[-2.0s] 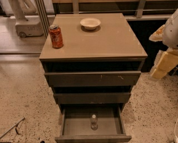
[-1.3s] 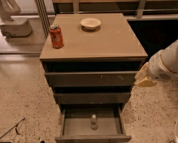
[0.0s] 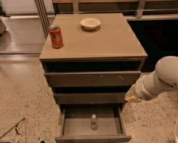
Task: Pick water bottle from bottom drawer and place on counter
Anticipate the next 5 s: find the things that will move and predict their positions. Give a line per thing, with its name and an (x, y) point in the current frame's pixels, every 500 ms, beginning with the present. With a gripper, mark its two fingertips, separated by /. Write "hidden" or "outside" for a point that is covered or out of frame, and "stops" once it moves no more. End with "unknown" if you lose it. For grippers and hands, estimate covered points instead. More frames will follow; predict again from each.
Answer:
robot gripper: (125, 97)/(125, 99) (120, 107)/(120, 109) (117, 113)/(117, 115) (117, 114)/(117, 116) (115, 116)/(115, 118) (111, 118)/(111, 120) (107, 120)/(107, 122) (105, 120)/(105, 122) (103, 119)/(103, 122) (102, 115)/(102, 124) (100, 113)/(100, 125)

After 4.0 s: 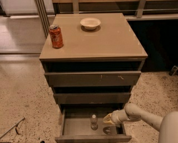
clear plastic water bottle: (94, 122) (94, 122) (94, 122) (94, 122) (94, 122) (94, 121) (95, 121) (96, 119) (99, 113) (102, 106) (102, 104)
robot gripper: (103, 119)/(103, 122) (102, 115)/(102, 124) (100, 113)/(100, 125) (98, 111)/(97, 127) (96, 111)/(95, 126) (94, 113)/(93, 123) (94, 113)/(93, 121) (95, 111)/(94, 119) (100, 106)/(98, 114) (102, 98)/(100, 107) (102, 96)/(100, 105)

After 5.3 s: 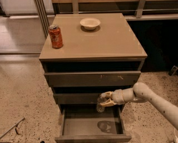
clear plastic water bottle: (102, 103) (101, 97) (101, 89) (102, 80) (104, 71) (104, 60) (105, 49) (104, 40) (102, 30) (102, 30) (102, 31)
robot gripper: (102, 95)/(100, 104) (101, 88)/(99, 99) (100, 79)/(98, 91) (101, 69)/(99, 82) (103, 59)/(100, 73) (104, 47)/(101, 61) (104, 36)/(101, 49) (103, 27)/(100, 39) (102, 18)/(98, 30) (101, 18)/(98, 29) (102, 19)/(98, 29)

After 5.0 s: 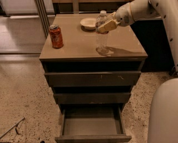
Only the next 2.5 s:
clear plastic water bottle: (102, 31) (102, 34) stops
robot gripper: (102, 19)/(98, 29) (102, 22)/(99, 32) (102, 23)/(98, 33) (102, 22)/(99, 35) (103, 21)/(99, 37) (103, 21)/(99, 39)

